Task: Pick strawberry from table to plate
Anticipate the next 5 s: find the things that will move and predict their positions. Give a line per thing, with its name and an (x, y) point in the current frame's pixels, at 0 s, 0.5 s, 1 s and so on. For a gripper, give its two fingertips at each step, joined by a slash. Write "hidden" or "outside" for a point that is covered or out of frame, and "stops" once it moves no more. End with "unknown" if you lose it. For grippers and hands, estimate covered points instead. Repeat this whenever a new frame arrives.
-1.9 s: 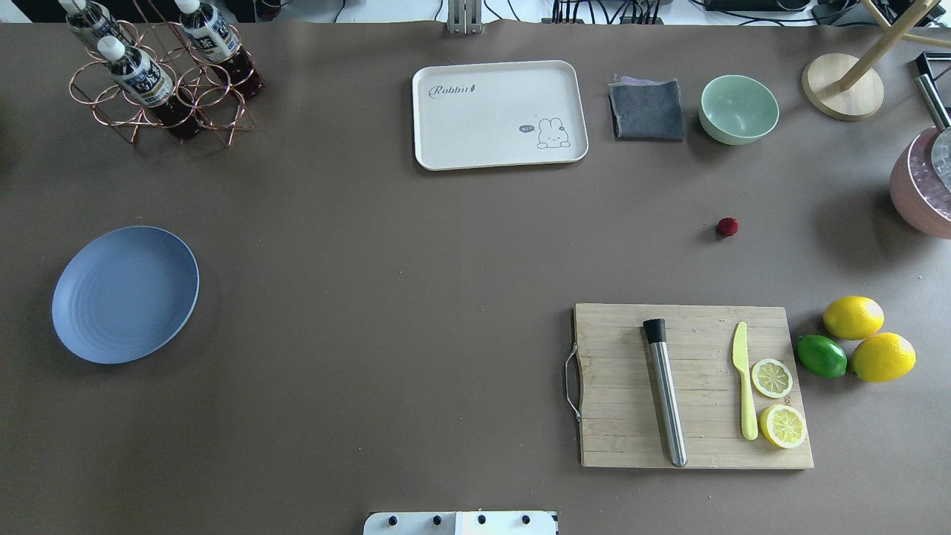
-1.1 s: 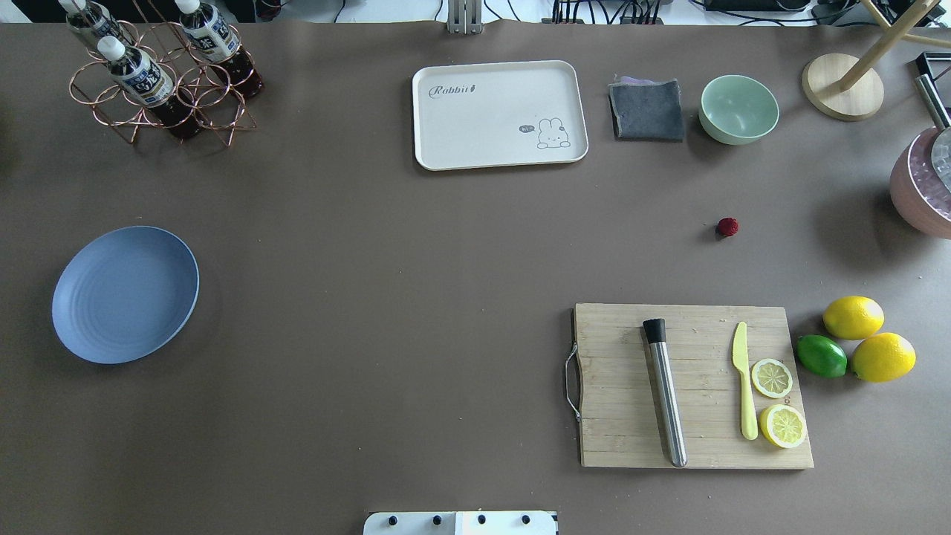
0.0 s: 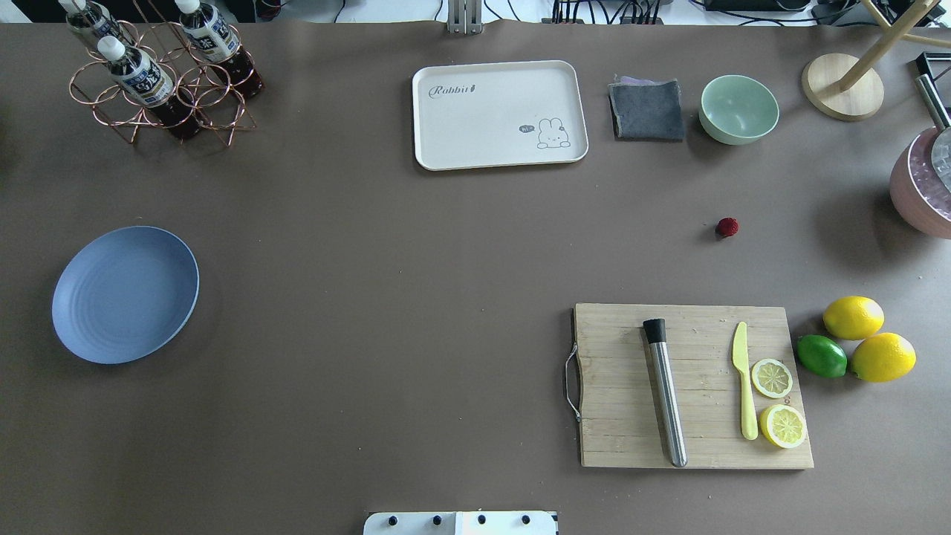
blue plate: (126, 294) (126, 294) (126, 294) (126, 294) (126, 294) (126, 294) (126, 294) (128, 296) (133, 300) (137, 304) (188, 285)
robot's left gripper: outside outside outside outside outside outside (28, 264)/(72, 269) (40, 271)/(76, 276) (57, 284)/(90, 288) (79, 298)/(91, 299) (122, 279)/(125, 279)
robot's right gripper: outside outside outside outside (946, 218)/outside (934, 221)/outside stops

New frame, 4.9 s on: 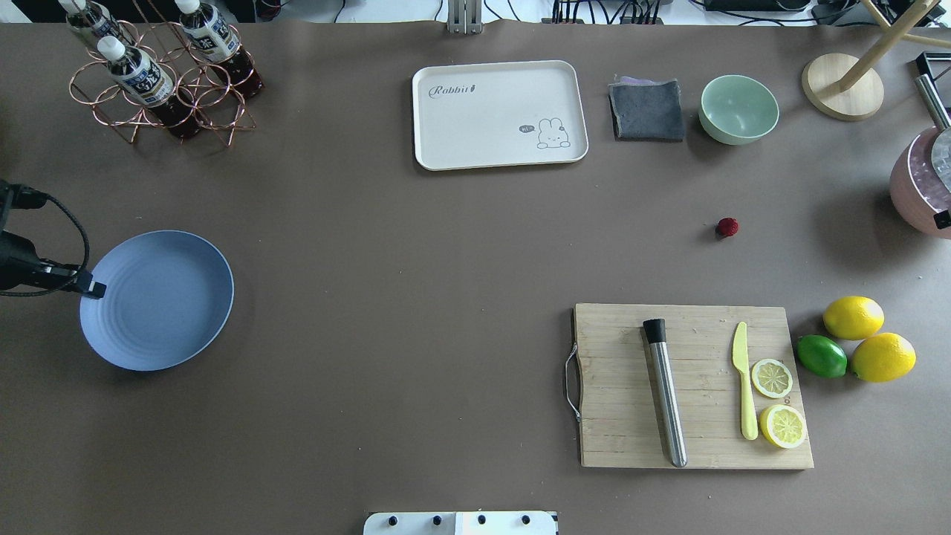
blue plate: (156, 300) (271, 258) (381, 269) (468, 279) stops
robot's left gripper: (101, 291)/(105, 292) (212, 254)/(215, 253) (360, 262)/(362, 261) (398, 285)/(401, 284) (397, 286)/(410, 282) (373, 281)/(416, 269) (352, 270)/(395, 257) (312, 245)/(354, 231) (283, 237)/(327, 224) stops
robot's right gripper: (938, 222)/outside (938, 224)/outside (938, 226)/outside (935, 225)/outside (931, 224)/outside (905, 221)/outside (805, 208)/(855, 206) (733, 205)/(782, 199) (714, 219)/(761, 212) (706, 231)/(751, 223) (703, 233)/(743, 226)

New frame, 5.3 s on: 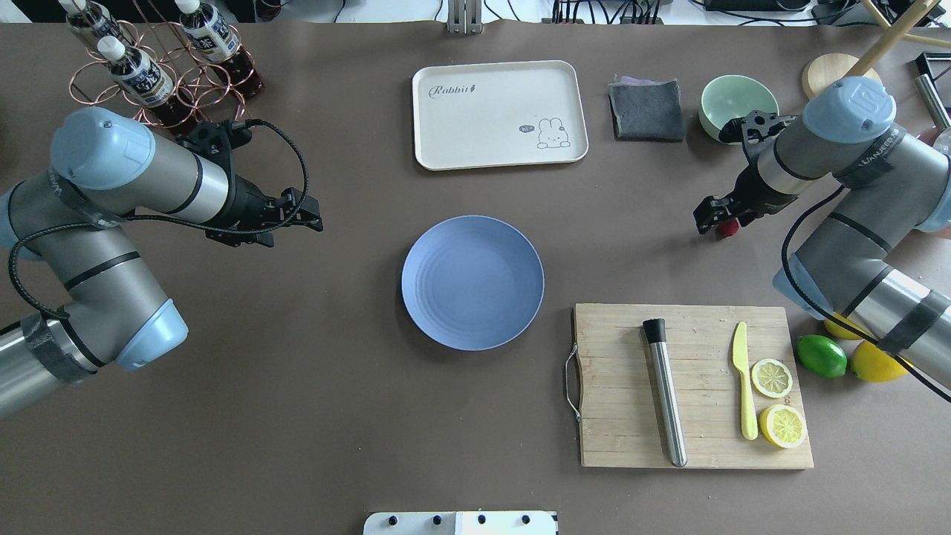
red strawberry: (727, 227) (728, 227) (728, 220) (717, 203) (633, 217) (580, 246) (534, 277) (490, 306) (488, 299) (485, 292) (483, 285)
robot's left gripper: (272, 241)/(316, 227) (270, 239)/(315, 225) (263, 241)/(308, 227) (253, 242)/(298, 228) (148, 249)/(194, 239) (19, 214)/(65, 211) outside/(35, 207) stops
robot's right gripper: (699, 230)/(737, 223) (709, 232)/(740, 226) (717, 222)/(733, 219) (707, 205)/(724, 202) (630, 211)/(647, 211) (521, 270)/(540, 272) (481, 319)/(501, 320) (479, 301)/(497, 302) (470, 284)/(488, 285) (463, 281)/(495, 284) (479, 239)/(534, 247)

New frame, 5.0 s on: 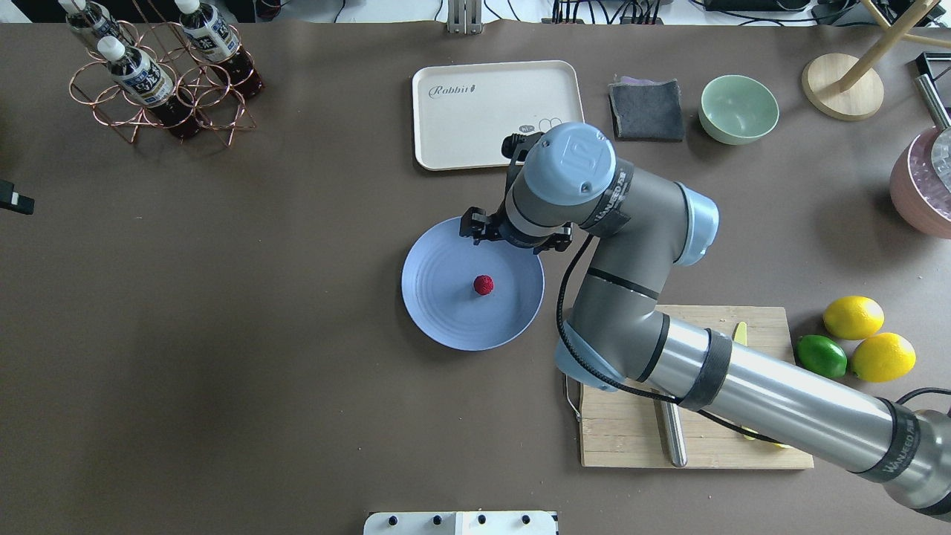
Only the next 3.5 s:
robot's left gripper: outside/(30, 208) outside outside outside outside outside outside outside
robot's right gripper: (479, 239)/(534, 247) (653, 143)/(714, 138) (867, 112)/(923, 100) outside outside outside outside outside

